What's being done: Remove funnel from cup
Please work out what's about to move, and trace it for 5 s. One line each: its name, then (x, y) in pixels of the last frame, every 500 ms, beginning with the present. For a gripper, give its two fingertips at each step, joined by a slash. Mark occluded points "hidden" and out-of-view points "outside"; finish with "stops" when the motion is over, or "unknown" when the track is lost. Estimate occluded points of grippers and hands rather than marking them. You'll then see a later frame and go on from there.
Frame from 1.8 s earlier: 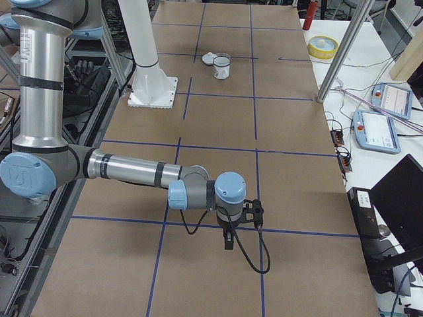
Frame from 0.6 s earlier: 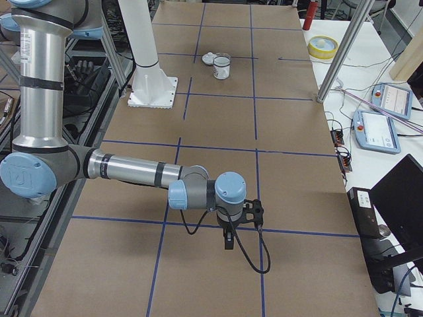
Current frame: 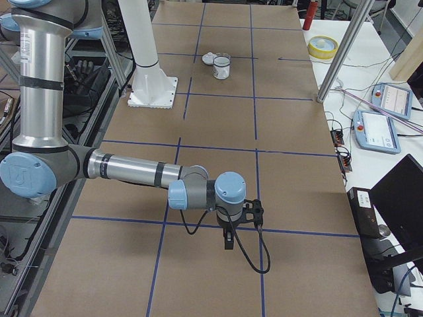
clear funnel: (222, 61) (222, 61) (222, 61) (222, 61) (222, 61) (222, 61) (222, 60) (222, 51) (229, 47) (252, 52) (274, 58)
robot's left gripper: outside/(251, 1) (248, 19)/(247, 24) (236, 41)/(238, 47) (225, 56)/(226, 63) (224, 62)/(225, 70) (223, 65)/(224, 71) (222, 67)/(222, 67) (224, 56)/(224, 57) (246, 47)/(247, 47) (274, 49)/(274, 49) (278, 56)/(279, 56)

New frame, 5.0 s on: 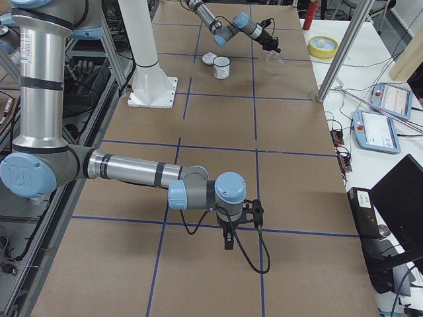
robot's left gripper: (278, 56)/(279, 55) (277, 59)/(277, 59) (274, 59)/(279, 58) (268, 50)/(275, 49) (247, 36)/(250, 40) (225, 38)/(225, 45) (211, 49)/(210, 56) (209, 53)/(208, 59) (209, 55)/(209, 61) stops

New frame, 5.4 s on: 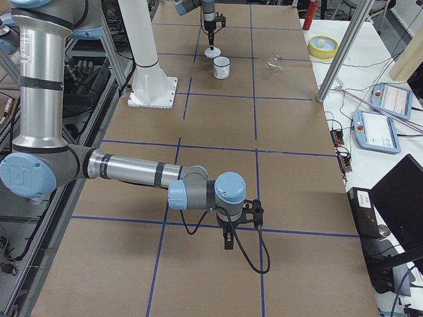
white lid with knob: (212, 52) (214, 44) (220, 48) (224, 57) (223, 58) (223, 58) stops
robot's left gripper: (212, 51)/(212, 53) (214, 38)/(215, 41) (221, 49)/(221, 51) (224, 56)/(224, 58) (223, 56)/(224, 59) (222, 56)/(222, 59) (222, 57)/(222, 59) (221, 57)/(222, 60) (220, 58)/(220, 61) (220, 57)/(220, 62) (228, 45)/(227, 52)

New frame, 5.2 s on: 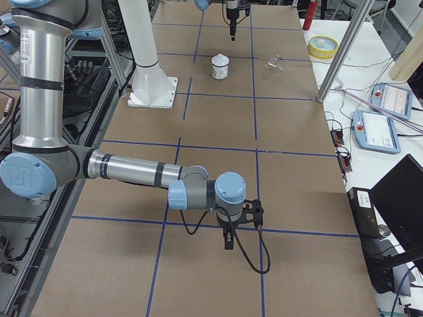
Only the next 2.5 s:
robot's left gripper: (236, 33)/(234, 40) (239, 10)/(237, 16) (231, 2)/(228, 7) outside/(227, 3) stops

